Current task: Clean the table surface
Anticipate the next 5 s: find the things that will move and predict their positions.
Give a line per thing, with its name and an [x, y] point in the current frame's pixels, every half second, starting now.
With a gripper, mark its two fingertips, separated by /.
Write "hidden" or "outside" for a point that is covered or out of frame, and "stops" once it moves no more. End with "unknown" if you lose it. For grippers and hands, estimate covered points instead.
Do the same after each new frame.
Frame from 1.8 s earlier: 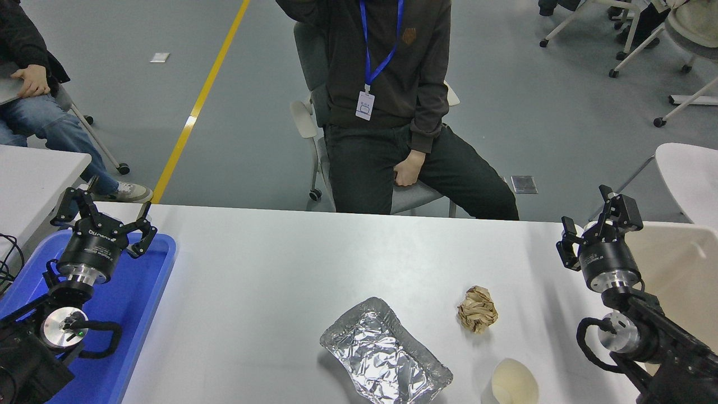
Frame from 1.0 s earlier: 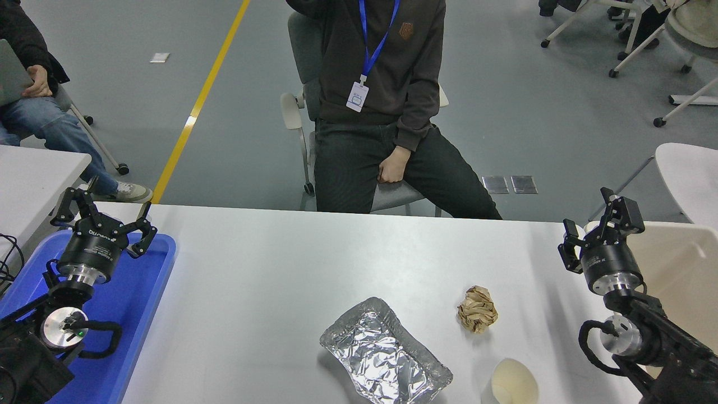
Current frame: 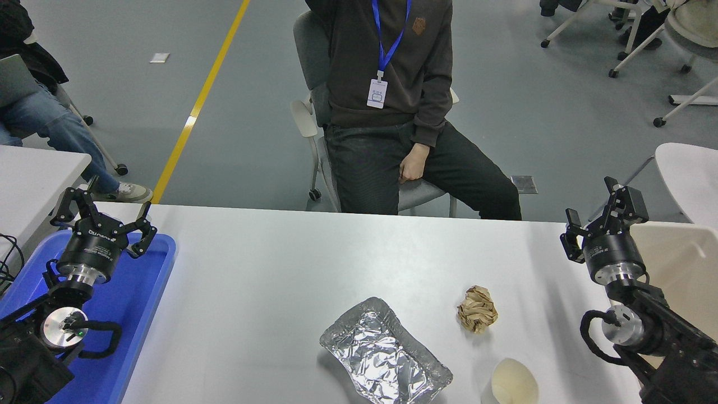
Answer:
robot's right gripper: [610, 176]/[574, 204] [606, 171]/[565, 199] [594, 169]/[558, 201] [568, 161]/[543, 201] [536, 200]/[535, 240] [499, 250]/[515, 275] [480, 295]/[505, 303] [495, 342]/[530, 340] [505, 360]/[542, 353] [500, 378]/[535, 367] [504, 384]/[539, 372]

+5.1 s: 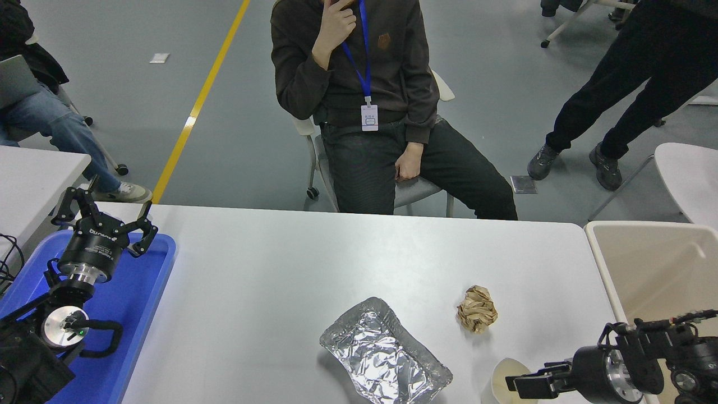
white paper cup: [512, 384] [509, 384] [518, 375] [540, 334] [581, 274] [619, 241] [661, 236] [695, 245] [711, 257] [713, 274] [713, 291]
robot's right gripper: [503, 383]/[537, 371] [508, 387]/[508, 387] [520, 379]/[520, 379] [541, 334]/[541, 334] [584, 271]/[584, 271] [613, 233]/[613, 233] [670, 231]/[670, 231] outside outside outside outside

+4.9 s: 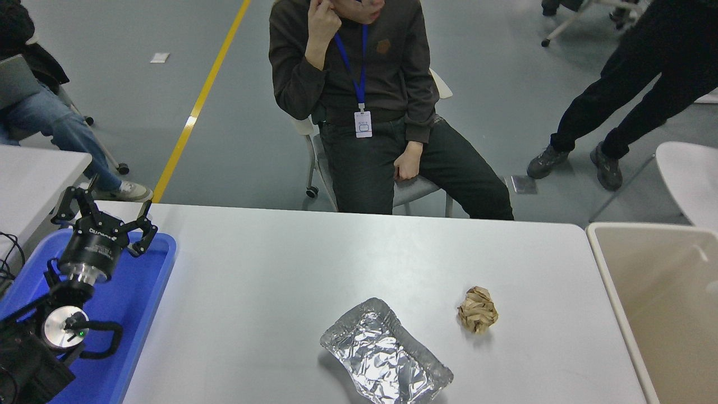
white paper cup: [714, 288] [709, 303] hidden hidden hidden hidden hidden hidden hidden hidden hidden
robot's right gripper: outside outside outside outside outside outside outside [677, 158]/[640, 195] [630, 160]/[588, 192] [606, 168]/[569, 200] [583, 170]/[553, 200]

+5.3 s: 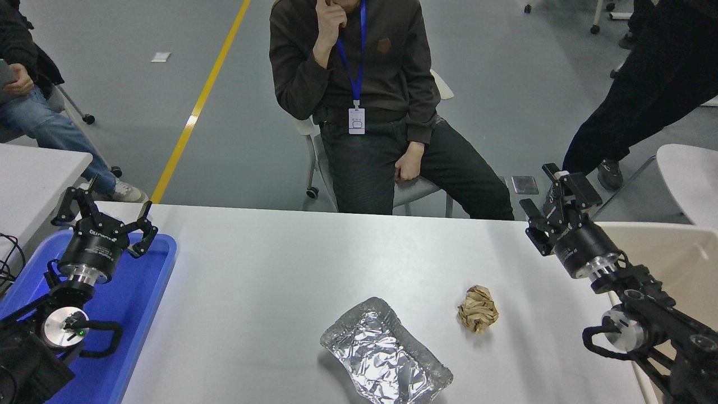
aluminum foil tray: [384, 355] [384, 355] [384, 355] [384, 355] [384, 355] [384, 355] [384, 355] [384, 355] [384, 355] [388, 353] [397, 343]
robot's right gripper: [542, 160]/[522, 194] [469, 194]/[476, 218] [410, 260]/[433, 256] [377, 312]/[399, 284] [386, 322]/[409, 289] [377, 310]/[409, 288] [369, 328]/[404, 307] [384, 342]/[417, 317] [395, 337]/[401, 331] [400, 338]/[400, 338] [410, 330]/[410, 330]

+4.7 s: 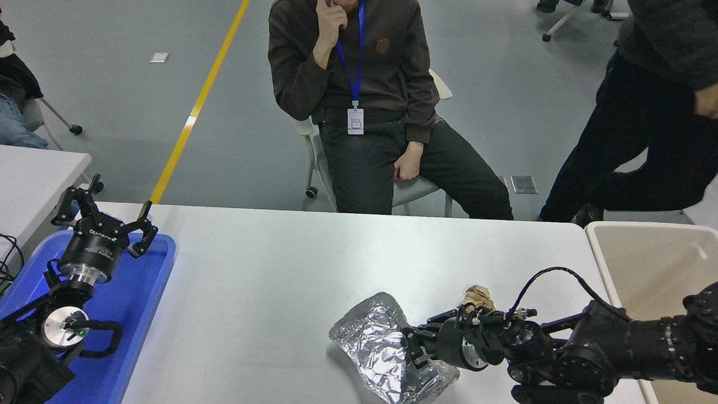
aluminum foil tray: [392, 352] [402, 337] [416, 283] [446, 233] [516, 198] [617, 193] [684, 210] [708, 241] [708, 272] [703, 300] [699, 321]
robot's right gripper: [402, 337]/[402, 337] [414, 318]/[414, 318] [429, 278]/[429, 278] [459, 211]/[459, 211] [533, 186]/[533, 186] [633, 185]/[633, 185] outside outside outside outside outside

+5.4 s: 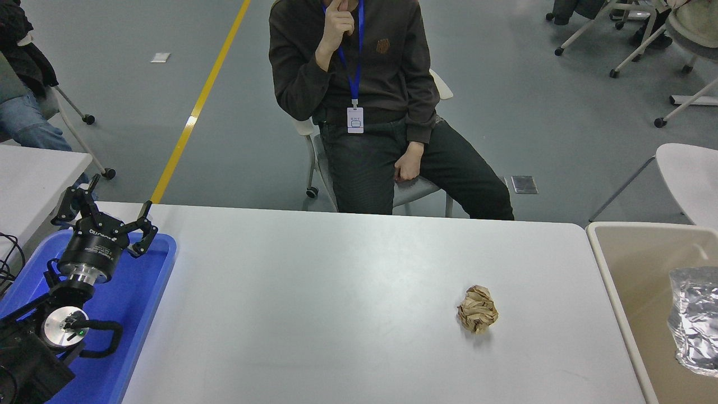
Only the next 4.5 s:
robot's right gripper: outside [717, 311]/outside [713, 296]/outside outside outside outside outside/[680, 222] [681, 200]/[628, 224] [630, 190]/[585, 216] [569, 186]/[543, 222]

